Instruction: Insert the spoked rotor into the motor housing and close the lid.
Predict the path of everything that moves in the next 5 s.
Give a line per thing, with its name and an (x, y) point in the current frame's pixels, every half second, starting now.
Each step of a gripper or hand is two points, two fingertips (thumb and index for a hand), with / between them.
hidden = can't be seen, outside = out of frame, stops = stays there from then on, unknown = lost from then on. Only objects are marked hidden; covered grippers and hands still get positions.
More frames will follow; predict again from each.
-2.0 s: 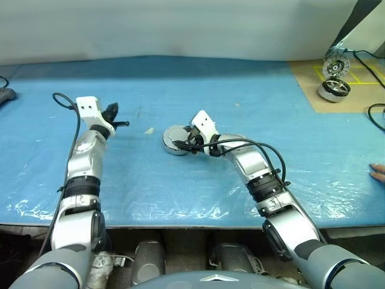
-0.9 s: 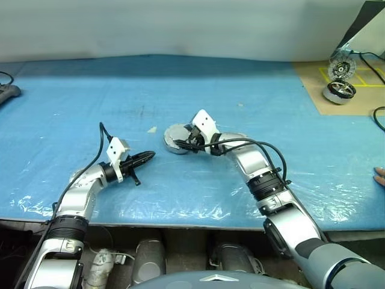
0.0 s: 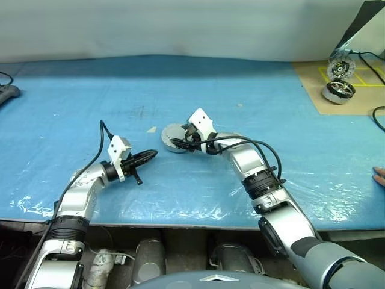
round silver motor housing: (176, 138) (178, 138) (179, 138) (180, 140) (186, 143) stops
left gripper: (158, 151)/(157, 153) (159, 150)/(159, 152) (162, 149)/(162, 152) (163, 149)/(162, 152) (166, 149)/(165, 151) (166, 155)/(165, 157) (165, 158)/(165, 161) (172, 139)/(172, 142) (189, 134)/(189, 137) (190, 133)/(189, 135) (189, 131)/(188, 134)
right gripper: (171, 140)/(180, 126) (173, 140)/(183, 126) (174, 141)/(183, 126) (174, 143)/(184, 129) (180, 144)/(191, 131) (179, 145)/(190, 132) (179, 148)/(190, 133) (179, 148)/(190, 133) (180, 148)/(191, 133) (188, 140)/(201, 126) (193, 134)/(207, 123)
human hand: (372, 176)/(373, 167) (375, 178)/(375, 170) (375, 178)/(375, 169) (374, 179)/(375, 170) (383, 184)/(383, 176) (379, 183)/(379, 174) (377, 184)/(377, 175) (378, 184)/(378, 175) (378, 184)/(379, 176) (381, 186)/(381, 177) (383, 188)/(383, 179)

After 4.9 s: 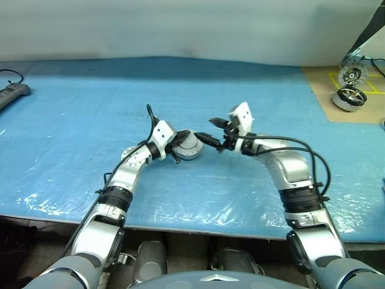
round silver motor housing: (187, 144) (185, 144) (183, 144) (181, 144) (180, 140) (192, 126) (198, 110) (199, 106) (199, 110) (193, 110) (192, 110)
left gripper: (190, 131)/(189, 134) (184, 131)/(183, 134) (178, 131)/(177, 134) (178, 131)/(178, 134) (178, 128)/(177, 131) (166, 111)/(164, 115) (174, 105)/(170, 114) (188, 95)/(184, 113) (189, 99)/(184, 116) (191, 99)/(186, 117) (199, 93)/(193, 111)
right gripper: (194, 134)/(209, 120) (190, 137)/(199, 134) (185, 141)/(190, 147) (183, 141)/(187, 150) (188, 139)/(190, 147) (201, 126)/(201, 133) (209, 111)/(208, 119) (209, 107)/(209, 116) (209, 110)/(208, 118) (205, 111)/(204, 119) (204, 110)/(203, 119)

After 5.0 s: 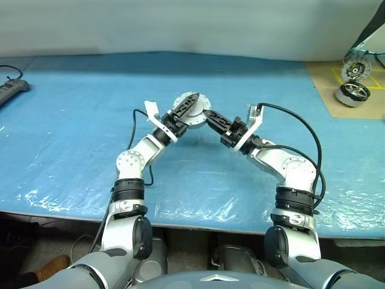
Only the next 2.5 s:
round silver motor housing: (192, 110) (191, 111) (187, 107) (167, 99) (152, 105) (153, 117)
left gripper: (199, 93)/(193, 111) (196, 99)/(192, 113) (191, 97)/(188, 109) (170, 90)/(168, 103) (154, 94)/(152, 108) (150, 99)/(148, 117)
right gripper: (204, 110)/(203, 119) (203, 110)/(203, 119) (205, 108)/(205, 115) (213, 112)/(214, 117) (210, 127)/(212, 131) (206, 128)/(208, 132)

